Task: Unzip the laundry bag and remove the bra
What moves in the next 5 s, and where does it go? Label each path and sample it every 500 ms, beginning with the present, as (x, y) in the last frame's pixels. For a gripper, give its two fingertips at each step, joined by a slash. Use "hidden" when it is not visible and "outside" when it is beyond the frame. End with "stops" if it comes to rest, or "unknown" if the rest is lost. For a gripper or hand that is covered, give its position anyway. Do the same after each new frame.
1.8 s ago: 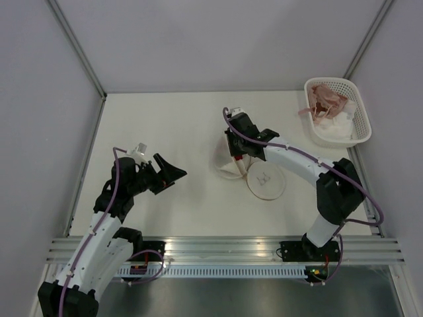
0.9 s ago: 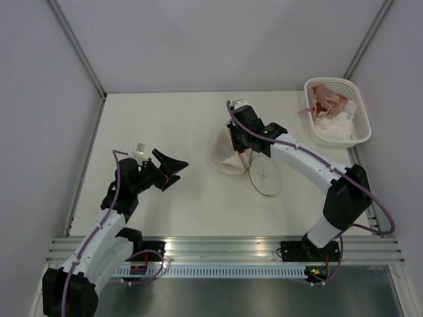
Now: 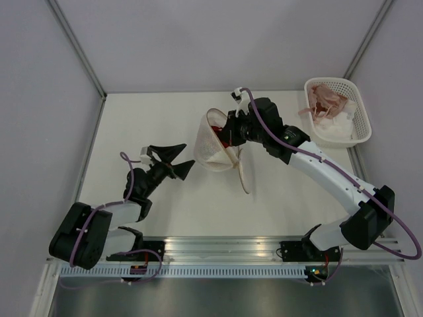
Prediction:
white mesh laundry bag: (221, 145) (219, 144) (225, 147) (225, 152) (227, 167) (232, 185) (235, 188) stops
red bra: (219, 137) (219, 137) (220, 140) (222, 144) (228, 148) (238, 148) (256, 137) (279, 121) (307, 104) (331, 77) (350, 69)
robot's left gripper: (194, 159)/(186, 144) (200, 160)/(196, 150) (203, 158)/(201, 153) (203, 154)/(203, 153) (194, 164)/(194, 164) (194, 166)/(194, 166) (197, 180)/(197, 180) (197, 180)/(199, 167) (190, 164)/(194, 155) (182, 162)/(187, 154) (180, 167)/(187, 158)
robot's right gripper: (218, 136)/(218, 136) (219, 135)/(219, 135) (219, 139)/(219, 139) (219, 143)/(219, 143) (229, 137)/(229, 137) (247, 125)/(247, 125) (276, 98)/(276, 98) (300, 85)/(300, 85) (330, 55)/(330, 55) (350, 34)/(350, 34) (397, 14)/(397, 14)

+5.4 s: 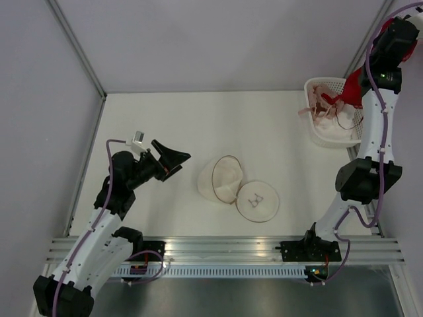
white mesh laundry bag: (238, 189) (238, 189) (238, 189) (238, 189) (238, 189) (238, 189) (238, 189) (238, 189) (236, 188) (238, 182) (244, 166)
red bra: (362, 81) (332, 109) (331, 116) stops
robot's left gripper: (181, 165)/(189, 155) (182, 171)/(190, 161) (183, 171)/(190, 161) (182, 169)/(188, 161) (177, 165)/(183, 160) (175, 169)/(182, 164) stops
robot's right gripper: (396, 31)/(396, 31) (354, 75)/(354, 75) (335, 93)/(345, 101) (339, 61)/(357, 76) (298, 136)/(315, 146) (274, 186)/(285, 193) (271, 199)/(280, 206) (273, 204)/(280, 209) (273, 204)/(275, 205) (279, 195)/(279, 195) (282, 146)/(282, 146)

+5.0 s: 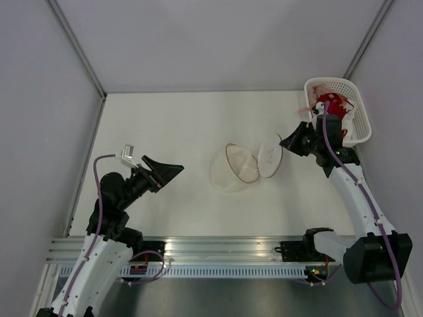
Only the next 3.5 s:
white mesh laundry bag: (245, 164) (232, 164) (219, 167) (215, 169) stops
robot's left gripper: (175, 172)/(182, 166) (175, 174)/(182, 167) (175, 174)/(182, 168) (175, 175)/(181, 168) (173, 174)/(180, 168) (163, 162)/(170, 161) (157, 158)/(165, 161) (156, 158)/(165, 161)
robot's right gripper: (281, 144)/(281, 144) (244, 139)/(244, 139) (219, 147)/(219, 147) (205, 148)/(211, 149) (218, 135)/(228, 135) (251, 146)/(268, 137) (261, 153)/(279, 144) (263, 154)/(282, 144)

